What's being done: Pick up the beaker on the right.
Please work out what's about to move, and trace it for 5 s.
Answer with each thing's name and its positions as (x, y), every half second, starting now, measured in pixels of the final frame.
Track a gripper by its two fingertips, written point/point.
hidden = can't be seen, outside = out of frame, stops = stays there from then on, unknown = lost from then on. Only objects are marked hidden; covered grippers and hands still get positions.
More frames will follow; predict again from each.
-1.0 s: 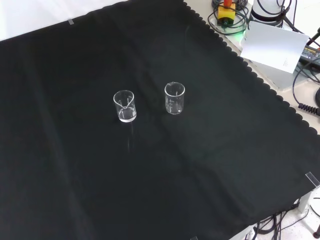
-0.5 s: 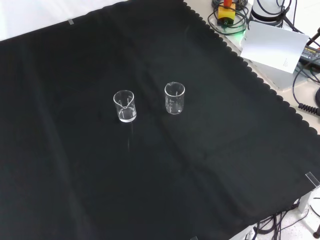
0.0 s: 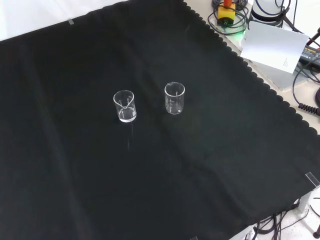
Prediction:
white and black robot gripper: outside outside (102, 13)/(142, 23) (99, 26)/(139, 35) (98, 55)/(137, 60) (100, 79)/(137, 81) (101, 89)/(138, 90) (103, 96)/(143, 95) (104, 99)/(142, 96) (102, 100)/(138, 98) (103, 104)/(138, 101)

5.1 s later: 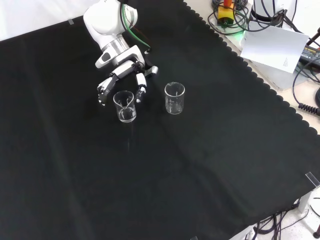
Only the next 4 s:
glass beaker with clear liquid: (125, 106) (125, 106) (125, 106) (125, 106) (124, 107) (126, 107) (125, 103) (120, 87) (116, 74)
white and black robot gripper: (103, 104)/(138, 101) (106, 106)/(138, 104) (106, 108)/(138, 106) (106, 110)/(137, 109) (109, 112)/(136, 110) (113, 113)/(138, 111) (112, 107)/(137, 108) (106, 90)/(133, 92) (102, 77)/(130, 79)

